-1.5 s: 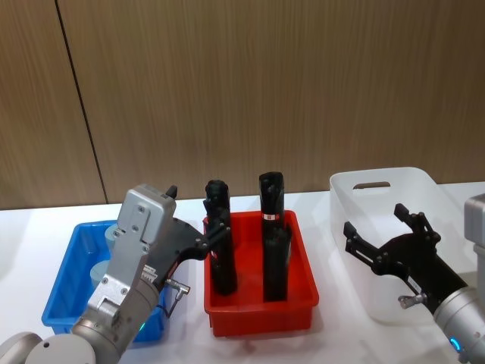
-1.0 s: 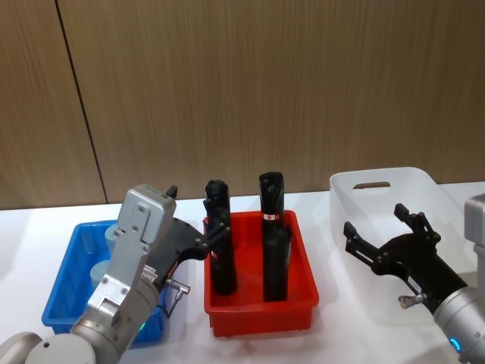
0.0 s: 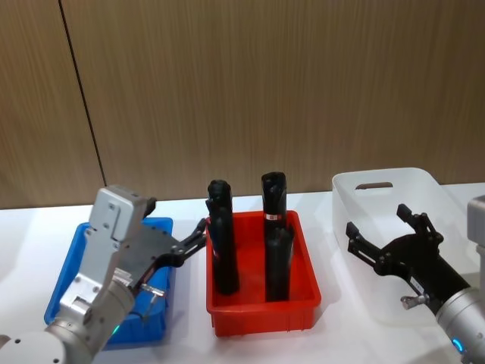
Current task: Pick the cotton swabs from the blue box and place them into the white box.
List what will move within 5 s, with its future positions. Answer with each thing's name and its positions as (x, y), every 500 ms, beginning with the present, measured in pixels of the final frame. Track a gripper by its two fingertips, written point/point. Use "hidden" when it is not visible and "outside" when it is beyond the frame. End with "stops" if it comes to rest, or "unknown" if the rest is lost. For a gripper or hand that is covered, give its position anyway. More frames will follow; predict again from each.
cotton swab jar with blue lid: hidden hidden (109, 286) (109, 286) (109, 286) (109, 286) (109, 286) (108, 284) (106, 280) (115, 262) (131, 236)
robot's left gripper: (158, 197)/(205, 217) (127, 213)/(176, 227) (97, 227)/(147, 232) (88, 241)/(136, 242) (89, 253)/(136, 252) (87, 262)/(133, 259) (86, 267)/(131, 264) (89, 269)/(131, 266) (97, 266)/(126, 264) (95, 245)/(125, 246) (110, 212)/(140, 218)

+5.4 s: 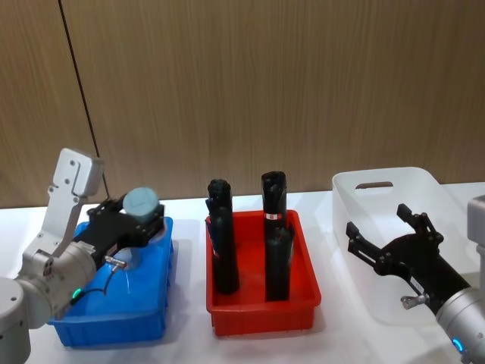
cotton swab jar with blue lid: (145, 215) (180, 203) (224, 205) (265, 223) (284, 240) (279, 247) (268, 246) stops
robot's left gripper: (133, 193)/(162, 204) (173, 180)/(200, 195) (216, 178)/(239, 197) (261, 192)/(280, 214) (283, 210)/(300, 235) (277, 216)/(292, 242) (266, 215)/(282, 241) (263, 214)/(279, 240) stops
robot's right gripper: (355, 220)/(404, 202) (355, 220)/(404, 202) (355, 220)/(404, 202) (355, 220)/(404, 202) (355, 220)/(404, 202) (355, 220)/(404, 202) (355, 220)/(404, 202) (346, 222)/(393, 199) (330, 235)/(371, 202) (318, 254)/(350, 212) (300, 272)/(323, 225)

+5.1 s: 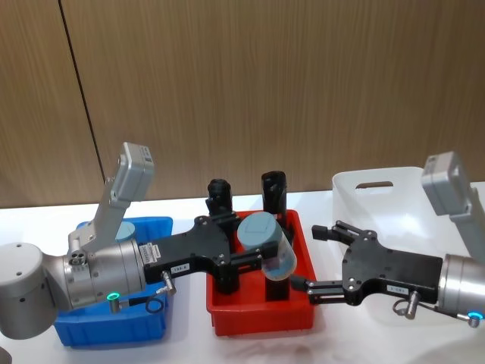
cotton swab jar with blue lid: (267, 246) (267, 246) (264, 246) (264, 245) (264, 245) (264, 245) (266, 245) (264, 244) (285, 232) (313, 216) (341, 201)
robot's right gripper: (297, 273)/(319, 226) (287, 272)/(307, 226) (279, 272)/(299, 227) (277, 270)/(297, 226) (276, 272)/(295, 227) (275, 268)/(290, 229) (274, 266)/(286, 234) (274, 266)/(285, 235) (277, 263)/(288, 233) (302, 248)/(316, 221) (344, 223)/(360, 201)

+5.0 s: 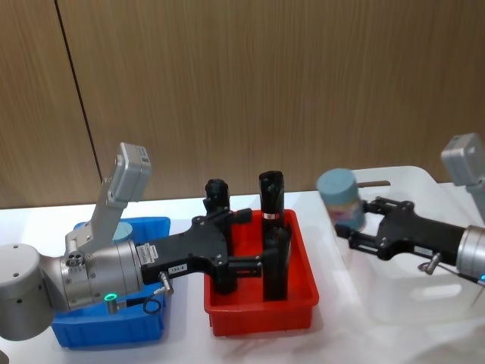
cotton swab jar with blue lid: (341, 201) (374, 190) (389, 209) (379, 251) (374, 255) stops
robot's left gripper: (257, 209)/(281, 247) (257, 209)/(281, 247) (257, 209)/(281, 247) (257, 209)/(281, 247) (256, 208)/(281, 246) (247, 205)/(278, 240) (234, 200)/(270, 232) (219, 194)/(260, 224) (200, 188)/(246, 215) (183, 184)/(232, 208) (182, 184)/(231, 207)
robot's right gripper: (344, 223)/(360, 201) (382, 202)/(402, 185) (392, 203)/(418, 185) (391, 206)/(424, 183) (388, 207)/(421, 184) (369, 215)/(406, 192) (356, 220)/(398, 197) (353, 220)/(400, 201) (355, 220)/(404, 202) stops

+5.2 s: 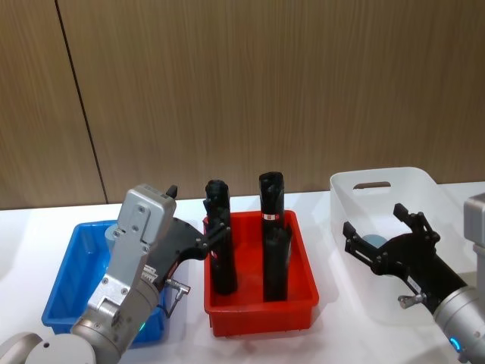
black folded umbrella: (277, 263) (277, 263) (279, 263) (278, 263) (277, 263) (277, 263) (277, 263) (278, 257) (280, 247) (282, 237) (320, 202)
robot's right gripper: (354, 220)/(404, 202) (342, 225)/(388, 205) (324, 234)/(364, 210) (310, 235)/(345, 212) (293, 243)/(327, 219) (277, 248)/(309, 223) (263, 248)/(295, 223) (260, 243)/(283, 224) (263, 236)/(280, 222) (272, 208)/(291, 194) (304, 159)/(324, 145)

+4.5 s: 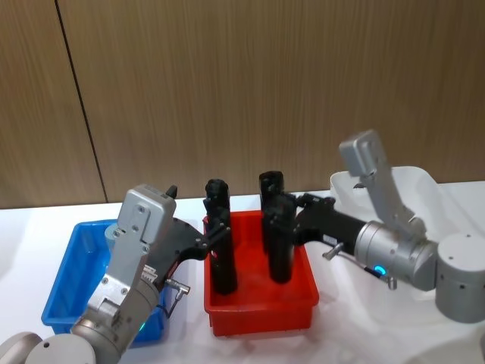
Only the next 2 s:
black folded umbrella: (282, 237) (320, 202) (358, 167) (379, 173) (390, 206)
robot's right gripper: (272, 208)/(291, 194) (304, 159)/(324, 145) (351, 126)/(373, 113) (385, 124)/(407, 113) (389, 137)/(416, 125)

